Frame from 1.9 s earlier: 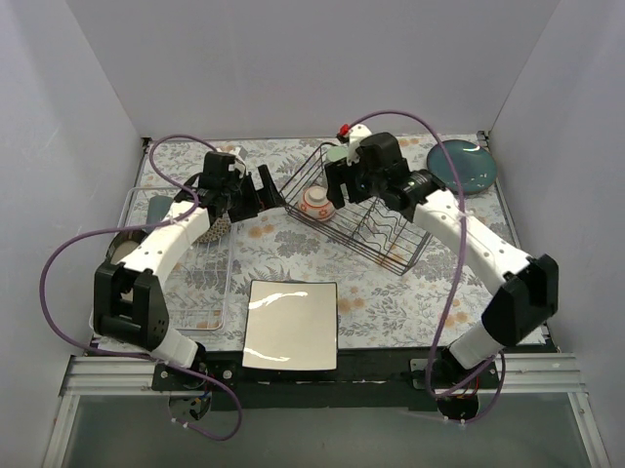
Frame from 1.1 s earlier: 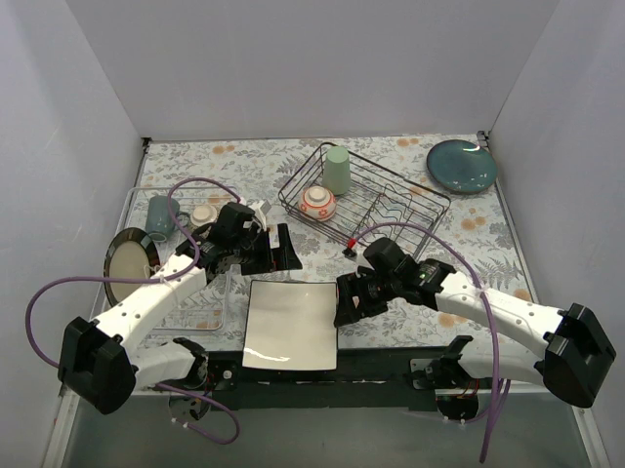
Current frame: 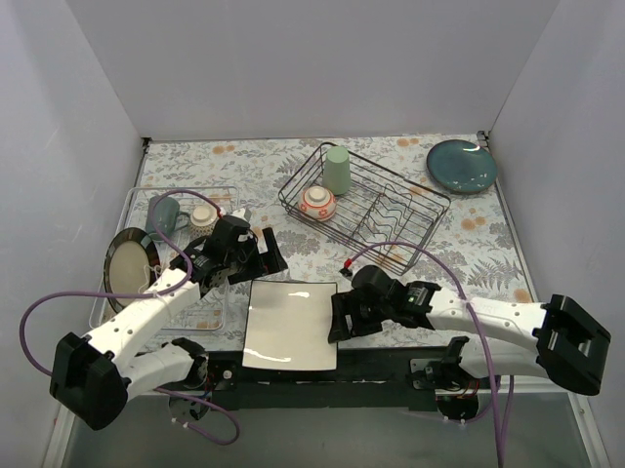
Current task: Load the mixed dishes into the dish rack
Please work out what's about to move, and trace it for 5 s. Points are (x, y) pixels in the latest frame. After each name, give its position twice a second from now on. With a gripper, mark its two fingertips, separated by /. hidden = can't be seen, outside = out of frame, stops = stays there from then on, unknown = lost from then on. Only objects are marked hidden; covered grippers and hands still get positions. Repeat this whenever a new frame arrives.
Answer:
square cream plate: (291, 325) (291, 325) (291, 326) (289, 325) (291, 320) (299, 317) (311, 316) (312, 314) stops
robot's left gripper: (254, 273)/(286, 265) (255, 277)/(286, 269) (255, 282)/(281, 275) (262, 286)/(276, 281) (261, 284)/(282, 277) (259, 281)/(282, 274) (269, 282)/(281, 279) (285, 291)/(287, 291) (288, 292)/(290, 292) (290, 291)/(292, 291) (289, 288)/(303, 284)
robot's right gripper: (329, 339)/(349, 334) (327, 340)/(341, 337) (326, 344)/(337, 342) (328, 341)/(335, 340) (331, 326)/(331, 326) (343, 322)/(343, 322) (355, 321)/(355, 321) (351, 318)/(361, 318) (343, 314)/(357, 312) (336, 312)/(345, 311) (341, 307)/(341, 307)

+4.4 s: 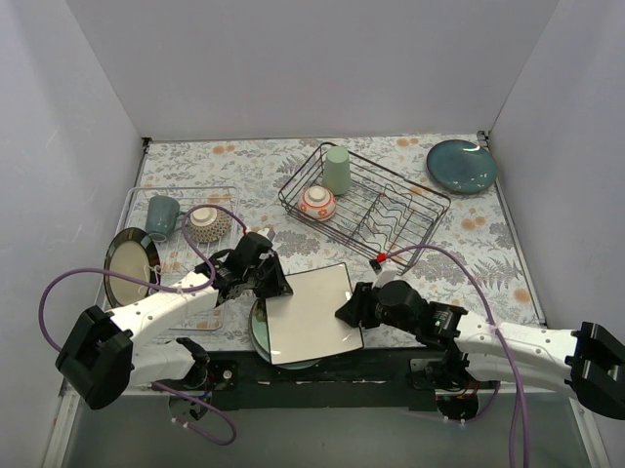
square cream plate: (312, 314) (310, 311) (313, 301) (318, 271) (325, 250) (349, 199) (398, 149) (401, 167) (399, 191) stops
robot's left gripper: (290, 291)/(292, 291) (292, 288)/(297, 287) (276, 274)/(308, 268) (267, 266)/(301, 260) (262, 267)/(296, 261) (265, 274)/(298, 269) (267, 272)/(300, 269) (267, 273)/(300, 271) (268, 277)/(301, 276) stops
robot's right gripper: (336, 312)/(347, 311) (339, 307)/(339, 307) (339, 294)/(339, 294) (339, 258)/(339, 258) (344, 242)/(344, 242) (364, 195)/(364, 195) (413, 137)/(413, 137) (417, 149)/(417, 149) (406, 175)/(406, 175) (406, 175)/(406, 175) (401, 177)/(407, 170)

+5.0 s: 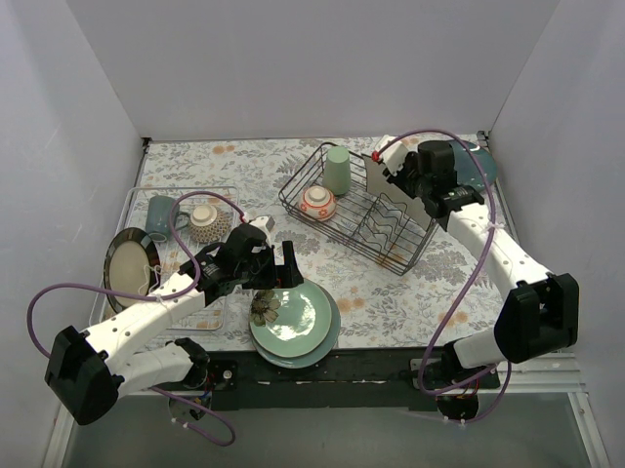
square cream plate: (398, 192) (403, 186) (406, 181) stops
light green flower plate: (290, 317) (290, 317) (290, 317) (290, 317) (291, 319) (293, 321) (293, 322) (292, 322) (307, 319) (316, 316) (319, 316)
robot's left gripper: (270, 281)/(302, 279) (271, 281)/(303, 279) (271, 281)/(303, 279) (260, 282)/(294, 276) (255, 292)/(288, 283) (256, 295)/(290, 287) (257, 299)/(290, 291) (257, 298)/(289, 291) (264, 300)/(295, 293) (278, 307)/(289, 305) (282, 311)/(288, 310)
robot's right gripper: (401, 177)/(407, 170) (405, 166)/(429, 146) (406, 151)/(438, 132) (389, 188)/(417, 176) (335, 295)/(350, 287) (326, 315)/(340, 313) (322, 315)/(333, 314) (328, 314)/(328, 314) (348, 308)/(348, 308) (356, 305)/(356, 305) (349, 310)/(373, 310)

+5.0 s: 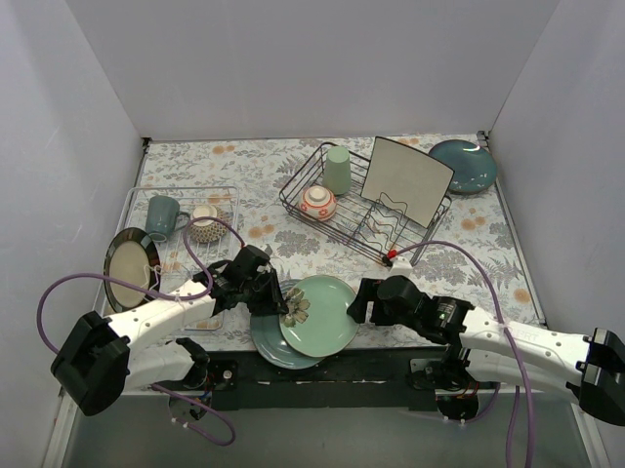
light green flower plate: (319, 316) (321, 315) (323, 307) (331, 273) (352, 204) (401, 165) (399, 199) (391, 211) (392, 212) (397, 201) (389, 208)
robot's left gripper: (282, 311)/(288, 310) (285, 311)/(290, 310) (280, 310)/(293, 307) (270, 290)/(302, 285) (264, 288)/(296, 283) (263, 291)/(295, 288) stops
robot's right gripper: (349, 310)/(373, 310) (342, 314)/(359, 313) (346, 305)/(346, 305) (355, 280)/(355, 280) (377, 191)/(377, 191) (419, 160)/(419, 160) (407, 182)/(407, 182) (400, 196)/(400, 196) (400, 193)/(400, 193) (406, 184)/(406, 184) (397, 195)/(397, 195)

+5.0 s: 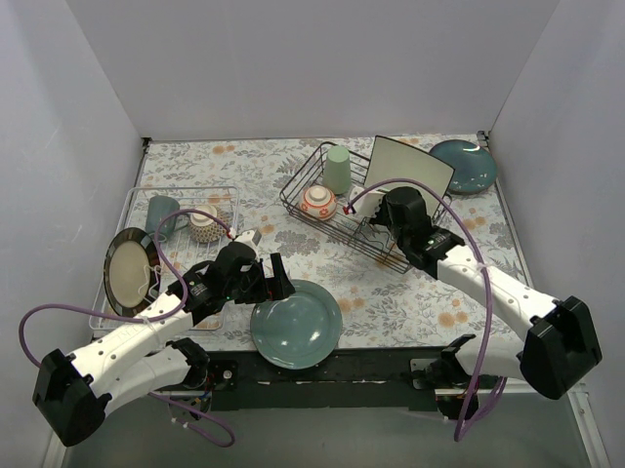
round grey-teal plate: (295, 324) (295, 324) (295, 324) (295, 324) (295, 324) (295, 324) (295, 324) (295, 324) (295, 324) (300, 322) (309, 318)
robot's right gripper: (397, 195)/(397, 195) (395, 195)/(395, 195) (389, 190)/(395, 180) (399, 179)/(425, 156) (402, 179)/(435, 162) (382, 227)/(407, 218) (357, 290)/(371, 283) (332, 320)/(348, 313) (329, 321)/(343, 316) (341, 310)/(341, 310) (352, 304)/(352, 304)

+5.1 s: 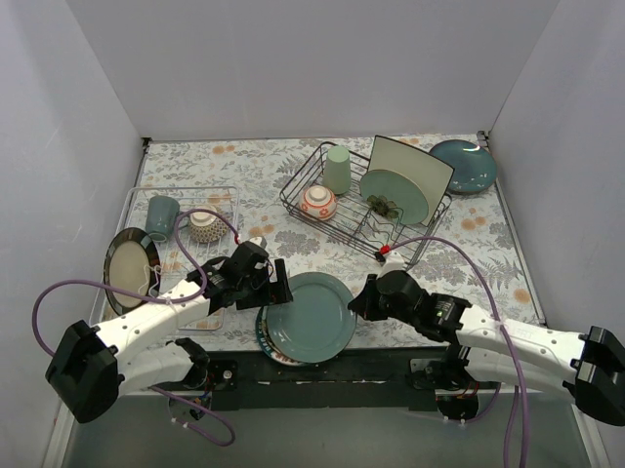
round grey-teal plate: (311, 317) (317, 314) (323, 311) (324, 311) (320, 317) (317, 320) (319, 318) (326, 311) (333, 302) (339, 281) (342, 228)
light green flower plate: (297, 325) (300, 322) (301, 322) (301, 322) (301, 322) (301, 322) (302, 321) (306, 319) stops
robot's left gripper: (262, 303)/(291, 298) (269, 303)/(294, 300) (279, 306)/(299, 304) (285, 309)/(297, 308) (289, 312)/(299, 311) (291, 312)/(299, 311) (292, 312)/(299, 311) (277, 308)/(298, 306) (269, 296)/(300, 293) stops
robot's right gripper: (353, 304)/(353, 304) (359, 301)/(359, 301) (364, 295)/(364, 295) (361, 295)/(369, 295) (354, 307)/(379, 304) (342, 316)/(362, 310) (346, 312)/(350, 312) (358, 303)/(363, 302) (359, 290)/(362, 289) (358, 269)/(360, 268) (355, 212)/(357, 211)

